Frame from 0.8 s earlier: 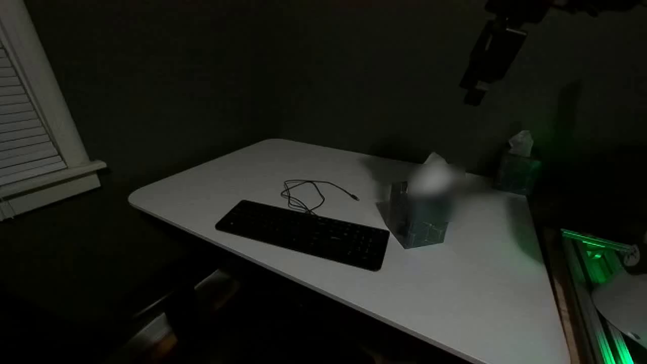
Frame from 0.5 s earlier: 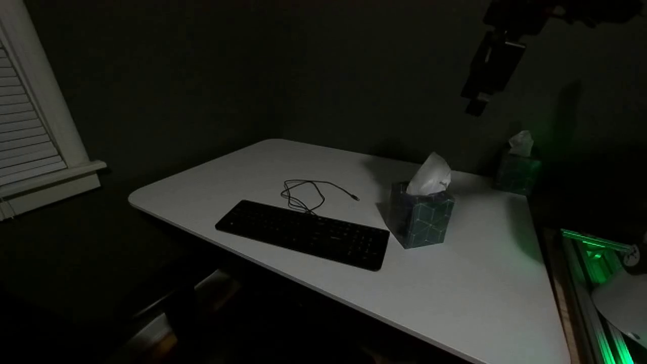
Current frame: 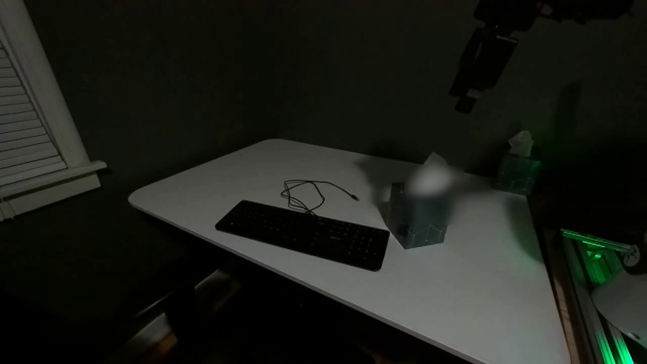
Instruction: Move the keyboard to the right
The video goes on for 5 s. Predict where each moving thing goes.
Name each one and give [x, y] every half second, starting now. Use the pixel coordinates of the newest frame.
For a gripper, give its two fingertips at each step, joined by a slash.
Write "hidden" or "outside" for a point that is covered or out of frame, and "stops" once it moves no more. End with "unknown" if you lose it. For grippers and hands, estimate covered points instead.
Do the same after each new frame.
gripper: [452, 97]/[458, 113] [397, 146]/[400, 165] [352, 177]/[349, 195] [340, 194]/[338, 209] [340, 199]/[338, 211] [344, 208]/[341, 220] [342, 217]/[337, 227] [341, 225]/[334, 234] stops

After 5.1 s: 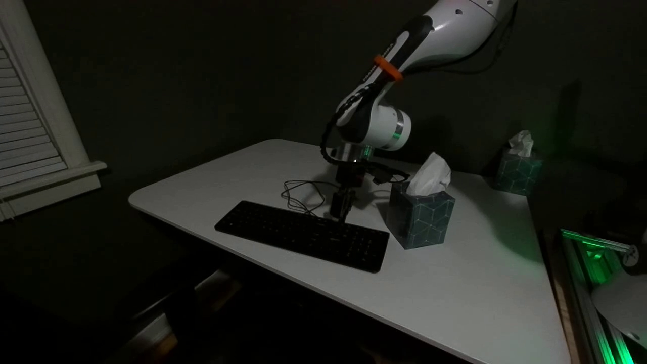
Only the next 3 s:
black keyboard: [301, 235] [297, 224] [294, 212] [298, 192] [306, 193] [311, 194] [311, 194]
gripper: [340, 227]/[335, 231] [338, 224]/[333, 227] [329, 203]/[323, 206] [332, 180]/[325, 181] [348, 175]/[340, 176] [353, 175]/[345, 177] [337, 153]/[327, 163]

